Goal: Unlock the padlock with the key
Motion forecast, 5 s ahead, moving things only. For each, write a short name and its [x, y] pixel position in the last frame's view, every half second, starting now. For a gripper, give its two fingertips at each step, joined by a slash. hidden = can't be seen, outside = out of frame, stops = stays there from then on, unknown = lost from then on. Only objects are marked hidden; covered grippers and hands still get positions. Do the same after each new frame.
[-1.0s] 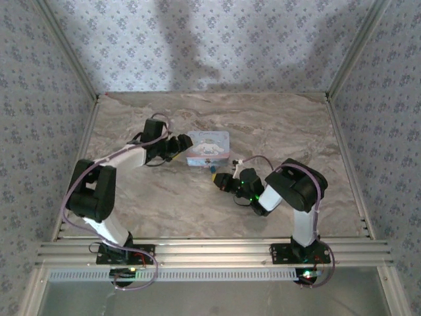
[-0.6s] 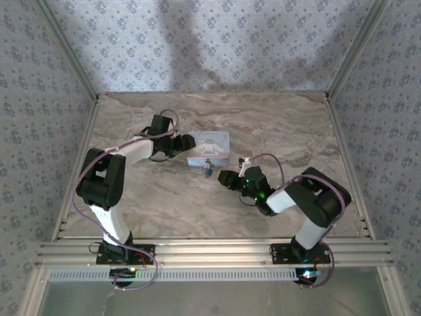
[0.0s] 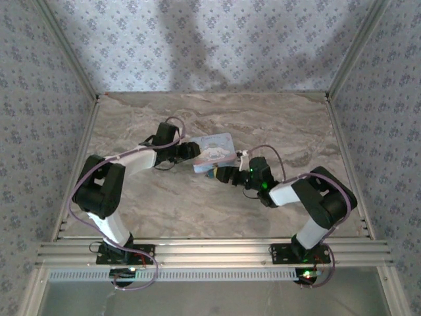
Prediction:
small blue padlock: [212, 173] [212, 172] [211, 172] [212, 173] [213, 173] [213, 173] [216, 171] [220, 169] [225, 180] [230, 190] [233, 198]
small silver key: [207, 176] [207, 176] [207, 176] [208, 177] [208, 178] [210, 178] [213, 176] [220, 174] [226, 181] [232, 189] [235, 195]
robot's left gripper: [189, 157]/[199, 153] [189, 157]/[199, 153] [189, 157]/[199, 153] [189, 157]/[199, 153] [189, 157]/[199, 153] [189, 157]/[199, 153] [189, 157]/[199, 153] [189, 159]/[200, 154] [180, 159]/[196, 151] [153, 158]/[172, 151] [135, 163]/[155, 155]
robot's right gripper: [215, 170]/[224, 170] [211, 170]/[220, 171] [210, 169]/[216, 169] [211, 169]/[215, 169] [214, 169]/[215, 169] [216, 169]/[216, 169] [219, 167]/[220, 167] [226, 165]/[226, 165] [233, 163]/[234, 163] [235, 170]/[235, 169] [236, 199]/[236, 199]

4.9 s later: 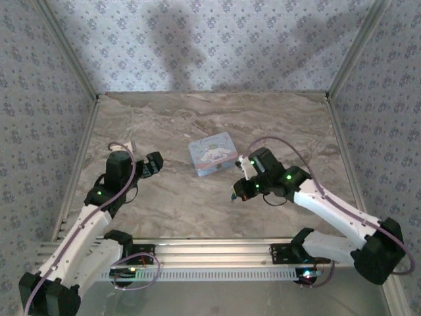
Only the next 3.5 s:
small blue padlock: [234, 197] [232, 201] [231, 204] stops
small silver key: [236, 194] [235, 200] [235, 207] [234, 212] stops
robot's left gripper: [137, 162]/[157, 155] [135, 163]/[155, 155] [136, 164]/[157, 156] [135, 160]/[156, 153] [119, 147]/[144, 142] [102, 154]/[127, 148] [109, 159]/[133, 155] [119, 154]/[141, 152]
robot's right gripper: [235, 190]/[235, 190] [235, 206]/[235, 206] [228, 202]/[230, 201] [237, 177]/[243, 176] [269, 150]/[288, 149] [287, 154]/[311, 158] [284, 152]/[306, 154] [281, 148]/[303, 149]

